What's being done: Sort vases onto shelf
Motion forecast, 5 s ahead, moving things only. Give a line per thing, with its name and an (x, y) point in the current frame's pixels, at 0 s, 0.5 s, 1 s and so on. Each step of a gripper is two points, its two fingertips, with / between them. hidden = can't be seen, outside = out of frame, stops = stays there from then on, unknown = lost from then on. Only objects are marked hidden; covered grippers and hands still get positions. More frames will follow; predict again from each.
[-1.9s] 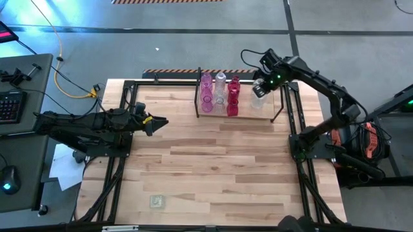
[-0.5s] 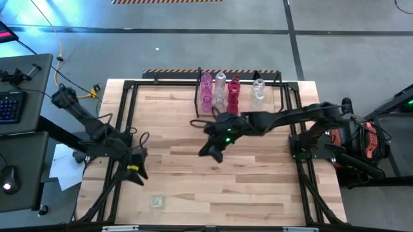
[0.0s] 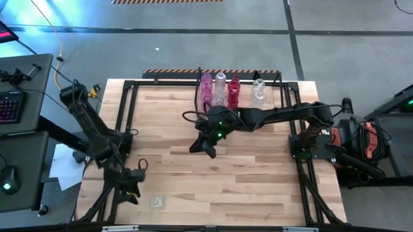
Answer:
small clear square glass vase: (157, 202) (157, 202) (157, 204) (161, 206) (174, 202) (192, 195) (199, 193) (199, 193) (199, 193) (199, 193) hidden
robot's left gripper: (139, 197)/(137, 204) (144, 210)/(145, 213) (144, 219)/(144, 219) (150, 215)/(150, 215) (170, 206)/(170, 206) (192, 188)/(192, 188) (183, 173)/(183, 173) (158, 154)/(158, 154) (154, 154)/(154, 154) stops
robot's right gripper: (190, 151)/(190, 150) (201, 134)/(201, 132) (209, 109)/(209, 106) (212, 106)/(212, 104) (212, 107)/(213, 104) (228, 102)/(228, 99) (231, 133)/(231, 131) (202, 158)/(202, 157) (195, 179)/(195, 179) (199, 195)/(200, 194) (199, 190)/(200, 186)

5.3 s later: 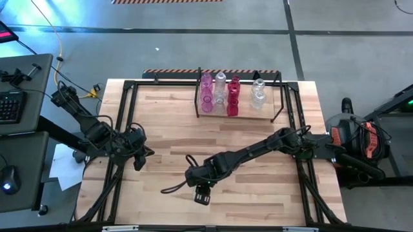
robot's right gripper: (199, 192)/(201, 185) (198, 194)/(200, 186) (203, 192)/(203, 191) (212, 183)/(212, 183) (224, 170)/(224, 170) (229, 160)/(229, 160) (226, 144)/(227, 141) (231, 151)/(233, 141) (229, 160)/(231, 150) stops

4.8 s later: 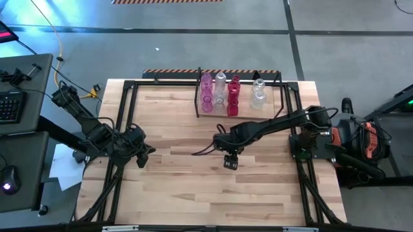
robot's right gripper: (228, 160)/(230, 151) (231, 155)/(232, 151) (234, 155)/(234, 155) (244, 143)/(244, 143) (258, 124)/(258, 124) (259, 117)/(259, 117) (259, 110)/(259, 110) (259, 108)/(259, 108) stops

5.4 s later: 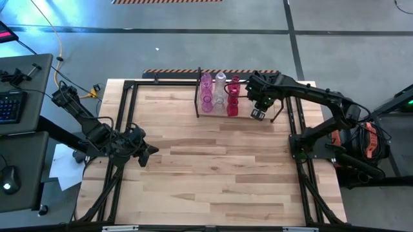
robot's left gripper: (159, 150)/(159, 150) (159, 150)/(159, 150) (159, 150)/(159, 150) (159, 150)/(159, 150) (159, 150)/(159, 150) (159, 150)/(159, 150) (159, 149)/(159, 149) (161, 144)/(161, 144) (160, 132)/(160, 132) (173, 125)/(173, 125) (170, 113)/(170, 113)
robot's right gripper: (259, 107)/(260, 105) (259, 107)/(260, 105) (260, 105)/(261, 104) (260, 105)/(261, 103) (260, 105)/(261, 103) (259, 101)/(260, 100) (258, 94)/(260, 92) (271, 103)/(272, 101) (298, 97)/(299, 96) (288, 105)/(289, 104) (293, 108)/(293, 107)

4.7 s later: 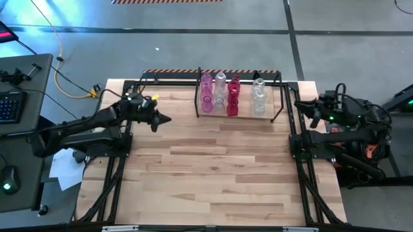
robot's left gripper: (172, 120)/(172, 120) (169, 110)/(169, 110) (167, 106)/(167, 106) (167, 107)/(167, 107) (167, 107)/(167, 107) (165, 113)/(165, 113) (163, 119)/(163, 119) (162, 118)/(162, 118) (163, 123)/(163, 123) stops
robot's right gripper: (293, 104)/(294, 103) (280, 112)/(281, 111) (264, 124)/(264, 122) (260, 125)/(260, 123) stops

